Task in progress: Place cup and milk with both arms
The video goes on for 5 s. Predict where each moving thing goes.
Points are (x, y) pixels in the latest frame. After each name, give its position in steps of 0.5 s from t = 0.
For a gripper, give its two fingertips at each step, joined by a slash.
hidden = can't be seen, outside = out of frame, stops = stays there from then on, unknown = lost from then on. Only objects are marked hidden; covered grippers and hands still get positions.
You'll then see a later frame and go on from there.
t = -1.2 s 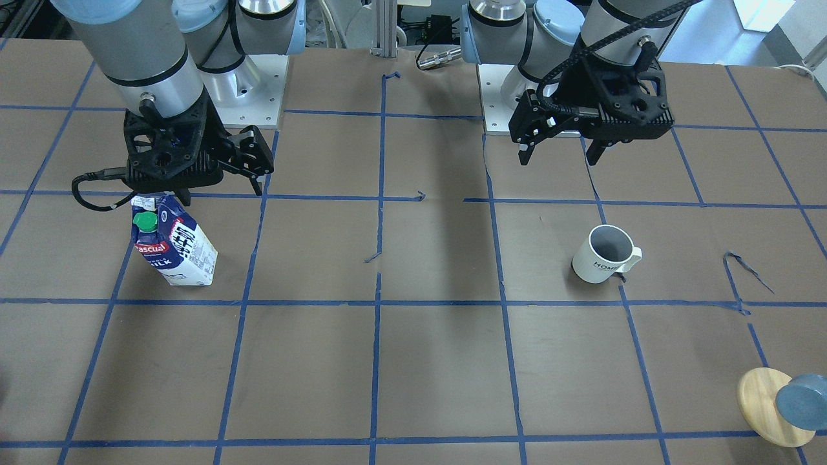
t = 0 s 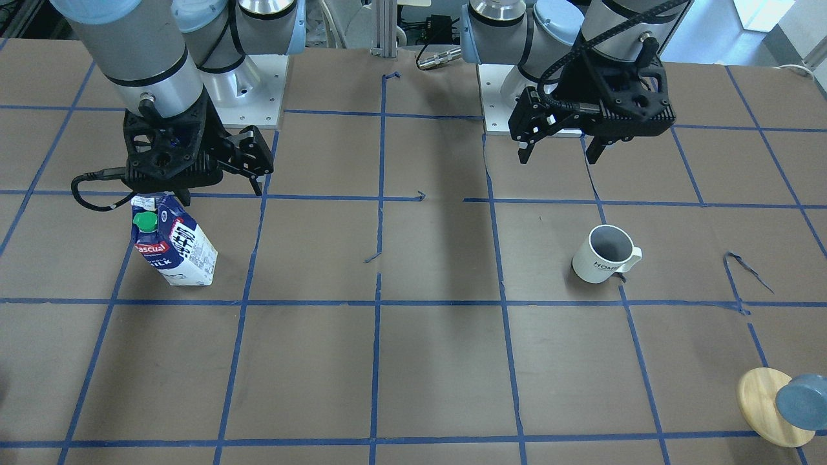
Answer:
white mug: (605, 254) (605, 254) (605, 254) (605, 254) (605, 254) (605, 254) (605, 254) (605, 254) (587, 258) (529, 269) (470, 280)
robot's left gripper: (586, 160)/(525, 160) (586, 160)/(525, 159) (586, 159)/(525, 159) (586, 157)/(525, 157) (582, 174)/(525, 175) (600, 226)/(551, 224) (605, 240)/(565, 238) (597, 244)/(570, 243) (587, 248)/(584, 247) (574, 257)/(571, 257) (490, 269)/(488, 269)
robot's right gripper: (258, 192)/(192, 201) (258, 192)/(192, 201) (258, 192)/(193, 201) (258, 192)/(193, 201) (258, 192)/(192, 201) (239, 198)/(174, 204) (178, 216)/(116, 224) (167, 226)/(114, 235) (168, 226)/(120, 233) (153, 230)/(135, 232) (153, 221)/(136, 223)

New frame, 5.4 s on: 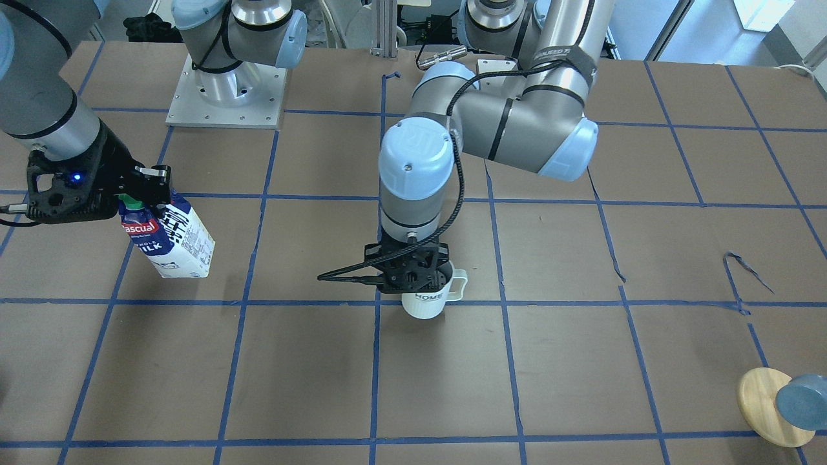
blue and white milk carton: (169, 235) (183, 234) (200, 235) (258, 248) (292, 268) (314, 289) stops
white mug: (428, 288) (402, 291) (379, 294) stops
robot's left gripper: (411, 276)/(409, 276) (361, 283)/(359, 283) (399, 294)/(363, 293) (493, 249)/(435, 239) (536, 172)/(480, 162) (550, 159)/(491, 149) (553, 160)/(494, 150) (556, 160)/(497, 151) (571, 163)/(511, 157) stops
robot's right gripper: (164, 214)/(148, 216) (185, 206)/(168, 207) (194, 211)/(177, 211) (248, 218)/(231, 219) (304, 245)/(287, 247) (315, 269)/(299, 269) (322, 272)/(307, 273) (328, 272)/(301, 274) (335, 266)/(277, 269) (278, 210)/(208, 217) (260, 197)/(189, 211)

